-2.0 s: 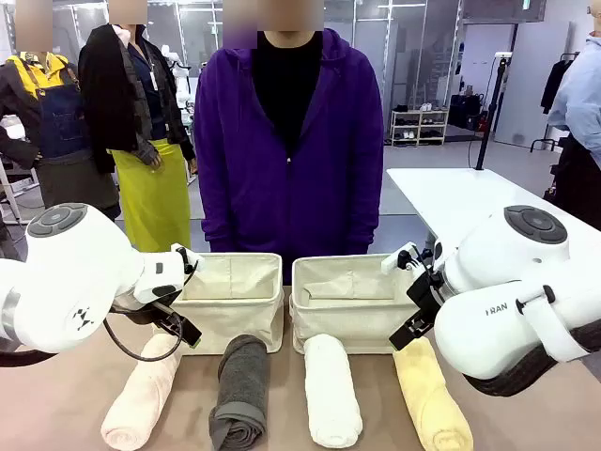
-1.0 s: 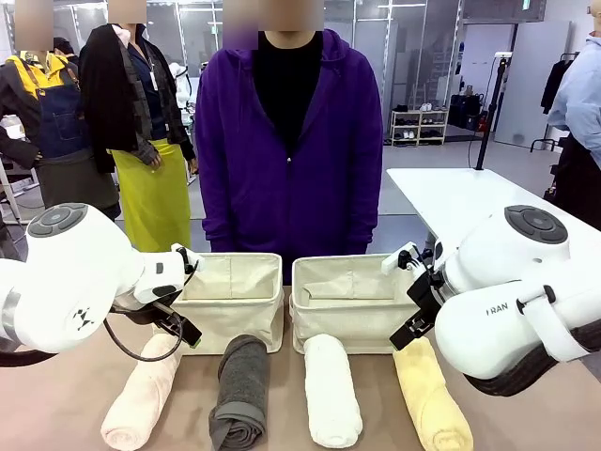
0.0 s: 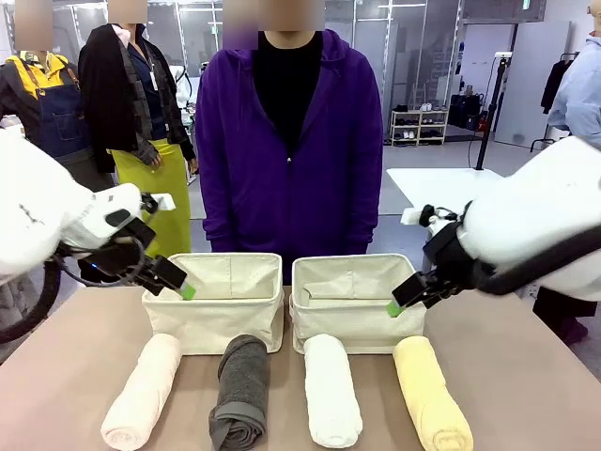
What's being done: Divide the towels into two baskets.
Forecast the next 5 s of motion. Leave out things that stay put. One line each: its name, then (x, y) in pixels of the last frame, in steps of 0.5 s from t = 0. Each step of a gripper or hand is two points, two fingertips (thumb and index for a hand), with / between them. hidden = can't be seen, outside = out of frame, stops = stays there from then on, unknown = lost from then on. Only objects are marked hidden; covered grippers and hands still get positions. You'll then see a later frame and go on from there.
human hand on the right: outside outside outside outside outside (347, 231)/(343, 240) (349, 237)/(350, 252) (350, 242)/(358, 264) (346, 242)/(354, 264) (341, 242)/(350, 264) (337, 242)/(346, 263)
robot's left gripper: (192, 299)/(163, 292) (141, 255)/(128, 273) (21, 239)/(16, 269) outside stops
robot's right gripper: (424, 305)/(391, 313) (460, 289)/(446, 268) (599, 295)/(597, 256) outside outside outside outside outside outside (577, 308)/(536, 273) (505, 329)/(462, 307)

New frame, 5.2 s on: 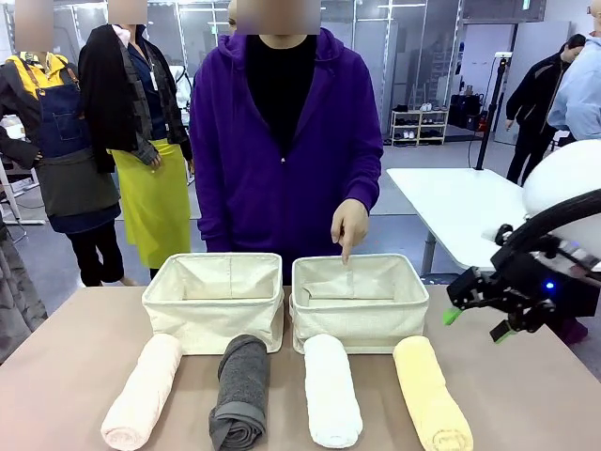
rolled yellow towel: (431, 393) (431, 393) (431, 393) (431, 393) (433, 393) (439, 390) (450, 386) (460, 381) (450, 355) (411, 302) (381, 272)
robot's right gripper: (490, 340)/(445, 322) (462, 357)/(417, 346) (454, 378)/(407, 371) (443, 394)/(400, 390) (430, 399)/(408, 398) (437, 389)/(417, 391) (450, 378)/(440, 392) (451, 380)/(444, 396) (443, 370)/(438, 385) (401, 300)/(403, 313) (374, 277)/(378, 286)

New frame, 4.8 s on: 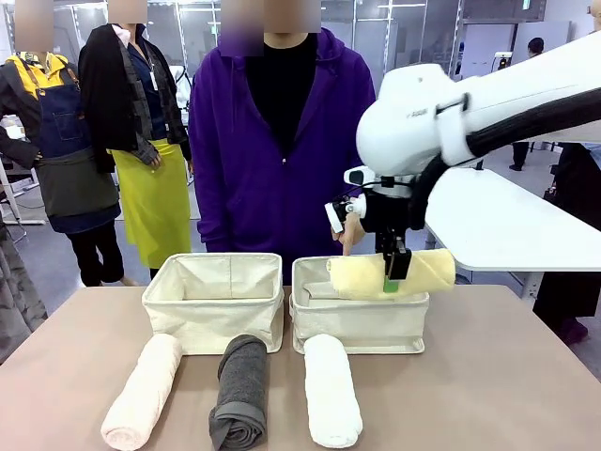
rolled yellow towel: (392, 274) (365, 270) (357, 270) (351, 270) (347, 295) (347, 303) stops
robot's right gripper: (385, 280)/(389, 290) (362, 274)/(365, 284) (350, 273)/(353, 282) (348, 268)/(351, 281) (348, 264)/(353, 282) (349, 259)/(355, 280) (348, 261)/(354, 282) (348, 261)/(354, 282) (356, 250)/(361, 271) (415, 260)/(412, 270) (542, 309)/(544, 301)

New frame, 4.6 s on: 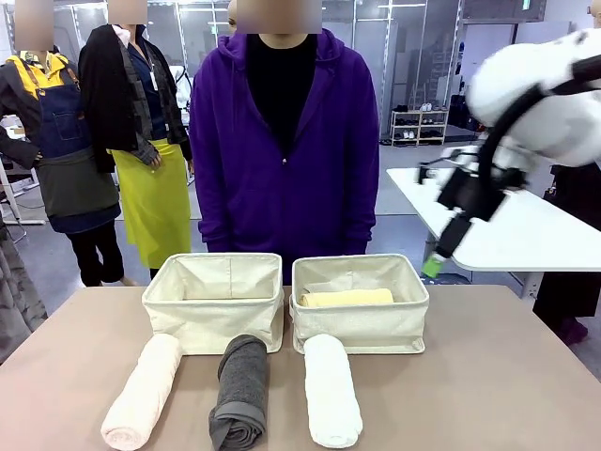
human hand on the left: outside outside outside (234, 248)/(225, 254) (222, 246)/(214, 269) (224, 247)/(217, 272) (219, 247)/(213, 270) (213, 248)/(209, 272) (213, 249)/(209, 275) stops
robot's left gripper: outside outside outside outside outside outside outside (5, 261)/outside (97, 300)/(64, 311) (129, 336)/(86, 339) (157, 368)/(112, 370)
robot's right gripper: (434, 267)/(431, 274) (572, 321)/(574, 309) outside outside stops

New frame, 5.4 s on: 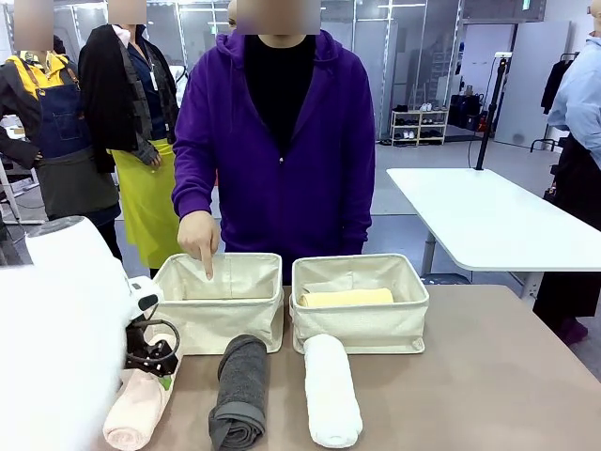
rolled pale pink towel: (145, 391) (148, 391) (147, 390) (147, 390) (144, 388) (135, 371) (125, 320) (148, 302) (155, 297) (167, 289) (186, 277)
human hand on the left: (214, 251)/(209, 278) (216, 251)/(211, 278) (216, 251)/(211, 278) (216, 251)/(212, 278) (216, 251)/(212, 277) (216, 251)/(211, 277) (216, 250)/(211, 277) (216, 250)/(211, 276) (216, 250)/(211, 276) (220, 248)/(214, 271) (226, 244)/(220, 261)
robot's left gripper: (165, 388)/(120, 389) (166, 401)/(137, 402) (163, 399)/(134, 400) (163, 399)/(134, 400) (162, 398)/(133, 398) (155, 378)/(128, 375) (136, 341)/(119, 326) (159, 316)/(151, 298) (162, 311)/(155, 295) (167, 307)/(163, 290) (196, 283)/(200, 266)

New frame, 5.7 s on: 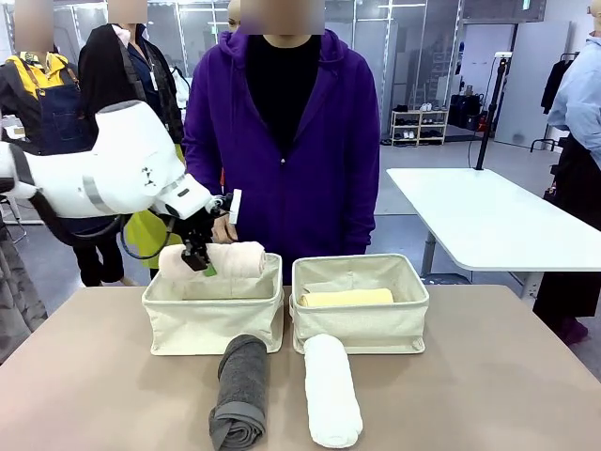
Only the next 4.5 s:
rolled pale pink towel: (212, 261) (224, 276) (220, 290) (218, 308) stops
robot's left gripper: (210, 273)/(213, 258) (218, 289)/(223, 262) (219, 291)/(224, 265) (221, 290)/(227, 263) (221, 290)/(227, 263) (221, 290)/(227, 263) (216, 275)/(218, 250) (144, 232)/(148, 227) (5, 248)/(15, 256) outside

